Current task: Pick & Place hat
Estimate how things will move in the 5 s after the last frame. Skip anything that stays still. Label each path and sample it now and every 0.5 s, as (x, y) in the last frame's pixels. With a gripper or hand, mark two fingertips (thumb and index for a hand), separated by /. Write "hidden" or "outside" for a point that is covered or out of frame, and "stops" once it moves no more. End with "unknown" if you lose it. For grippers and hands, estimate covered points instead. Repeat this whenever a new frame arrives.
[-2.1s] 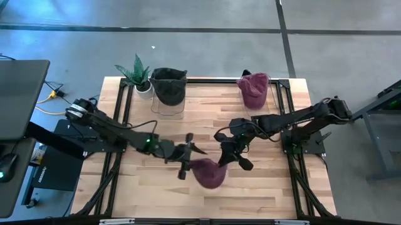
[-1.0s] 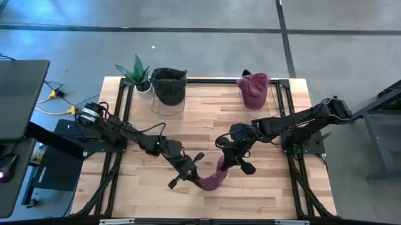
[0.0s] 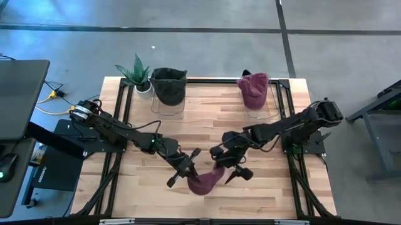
maroon fabric hat: (206, 180) (206, 180) (206, 180) (206, 181) (209, 177) (237, 128) (253, 91) (254, 93) stops
robot's left gripper: (201, 182)/(201, 182) (201, 183)/(201, 183) (204, 178)/(204, 178) (204, 178)/(204, 178) (204, 178)/(203, 179) (201, 166)/(198, 172) (199, 165)/(196, 171) stops
robot's right gripper: (224, 183)/(215, 176) (232, 185)/(228, 183) (220, 175)/(217, 172) (216, 179)/(210, 170) (214, 177)/(214, 176) (241, 121)/(241, 120) (260, 90)/(260, 88) (261, 97)/(261, 97) (257, 95)/(257, 95) (258, 90)/(259, 85) (260, 90)/(263, 84)

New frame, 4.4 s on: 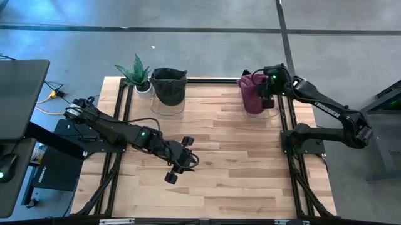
human hand: outside outside outside outside outside outside outside outside outside (0, 187)/(6, 191) (2, 162)/(13, 161)
robot's left gripper: (197, 165)/(195, 171) (198, 165)/(196, 171) (198, 164)/(196, 170) (198, 158)/(195, 164) (192, 135)/(192, 135) (177, 133)/(177, 133) (161, 131)/(161, 131) (159, 133)/(159, 133) stops
robot's right gripper: (256, 88)/(256, 85) (262, 89)/(265, 82) (258, 80)/(258, 79) (255, 92)/(255, 92) (254, 124)/(254, 124) (250, 132)/(250, 132) (250, 127)/(250, 127) (249, 128)/(249, 128) (249, 135)/(249, 135) stops

